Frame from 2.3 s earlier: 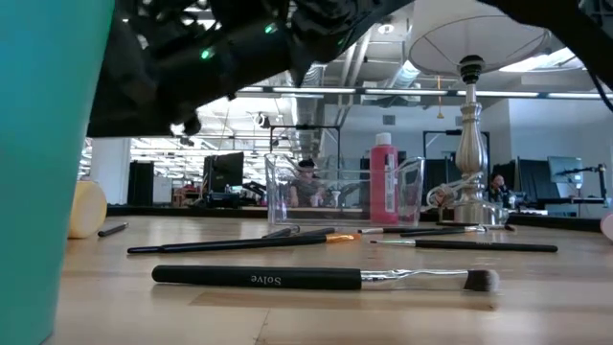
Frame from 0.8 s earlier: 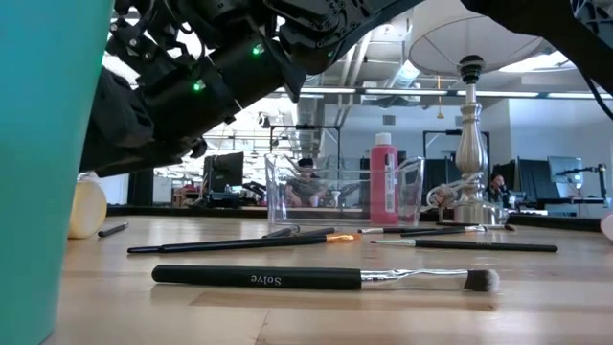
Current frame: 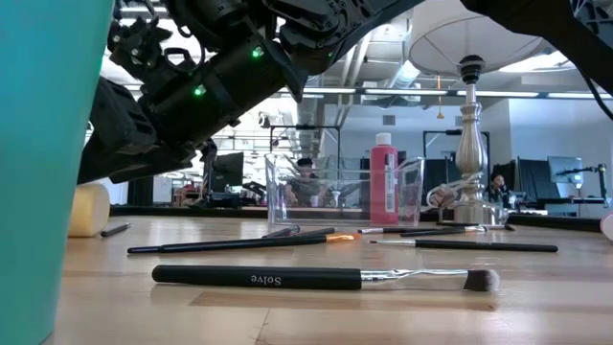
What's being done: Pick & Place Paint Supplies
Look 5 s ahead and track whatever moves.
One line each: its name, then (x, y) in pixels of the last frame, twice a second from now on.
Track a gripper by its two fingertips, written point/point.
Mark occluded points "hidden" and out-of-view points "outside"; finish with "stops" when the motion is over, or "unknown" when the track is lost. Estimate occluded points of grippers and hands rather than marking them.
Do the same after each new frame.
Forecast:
yellow paint bottle: (59, 210) (59, 210) (59, 210) (60, 210) (60, 210) (60, 210) (63, 210) (69, 210) (74, 210) (78, 210) (80, 210)
thin black paintbrush: (116, 230) (116, 230) (116, 230) (121, 230) (135, 230) (155, 230) (174, 230) (192, 231) (210, 231) (219, 231) (223, 231)
robot's left gripper: (167, 14)/outside outside outside outside outside outside outside outside stops
robot's right gripper: (80, 175)/(118, 176) (67, 164)/(103, 161) (70, 179)/(104, 173) (62, 189)/(95, 180) (67, 190)/(99, 182) (86, 210)/(111, 200) (84, 212)/(108, 203) (140, 219)/(158, 214) (98, 205)/(128, 197) (75, 182)/(111, 178) (83, 196)/(118, 192)

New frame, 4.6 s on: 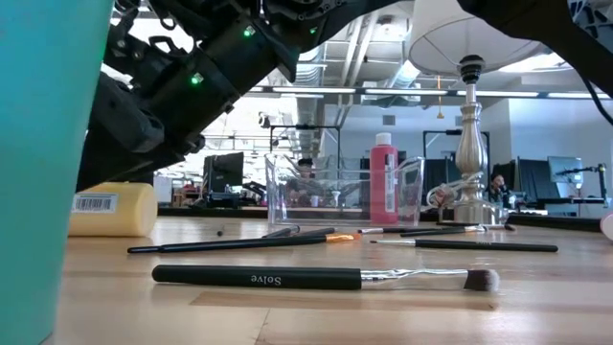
yellow paint bottle: (79, 210) (80, 210) (63, 210) (74, 206) (125, 183) (170, 126) (215, 69) hidden hidden hidden hidden
robot's right gripper: (76, 183)/(112, 179) (83, 201)/(117, 196) (76, 231)/(111, 222) (90, 225)/(113, 220) (168, 186)/(179, 186) (223, 178)/(223, 182) (263, 91)/(259, 104) outside/(316, 12) outside outside outside

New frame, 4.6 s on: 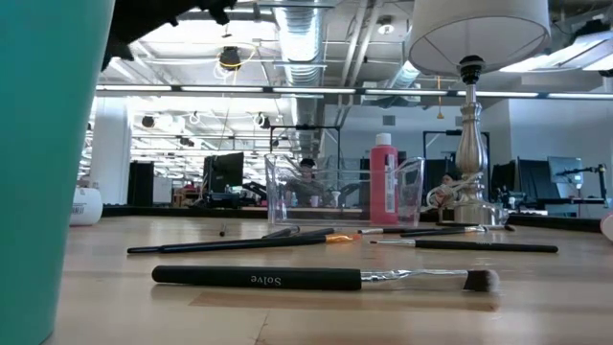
yellow paint bottle: hidden hidden hidden hidden hidden hidden hidden hidden (314, 9) (345, 31) (371, 99)
robot's left gripper: outside outside outside outside outside outside outside outside outside (352, 4)/outside (373, 77)/(379, 70)

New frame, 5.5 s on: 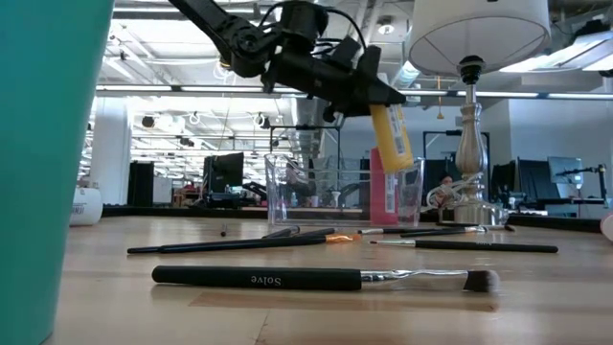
yellow paint bottle: (389, 127) (388, 143) (392, 152) (398, 162) (397, 168) (397, 173) (397, 177) stops
robot's left gripper: (391, 103)/(399, 98) (391, 121)/(399, 117) (392, 130)/(401, 126) (404, 138)/(413, 135) (398, 151)/(408, 148) (398, 150)/(408, 147) (397, 147)/(410, 143) (392, 156)/(407, 153) (390, 160)/(404, 157) (374, 145)/(388, 143) (377, 159)/(385, 157)

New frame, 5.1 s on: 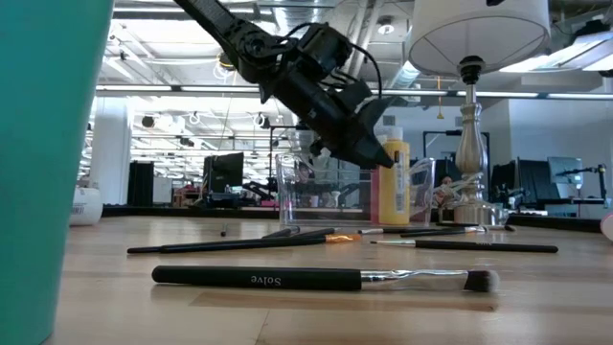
robot's left gripper: (378, 161)/(383, 160) (377, 168)/(377, 168) (383, 155)/(383, 155) (385, 154)/(385, 154) (387, 174)/(387, 174) (387, 169)/(387, 169) (378, 167)/(379, 167) (355, 88)/(355, 88) (323, 65)/(323, 65) (313, 6)/(313, 5) outside
robot's right gripper: outside outside outside outside outside outside outside outside outside outside outside/(396, 18)

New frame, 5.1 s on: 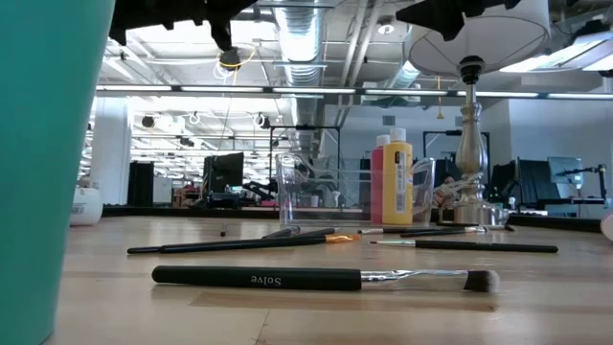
robot's left gripper: outside outside (284, 8)/(284, 8) (285, 11)/(285, 11) (285, 12)/(285, 12) (285, 9)/(285, 8) (283, 3)/(283, 3) outside outside outside outside
robot's right gripper: outside/(395, 16) outside/(385, 12) (388, 28)/(382, 43) (371, 72)/(371, 86) (480, 141)/(475, 149) outside outside outside outside outside outside

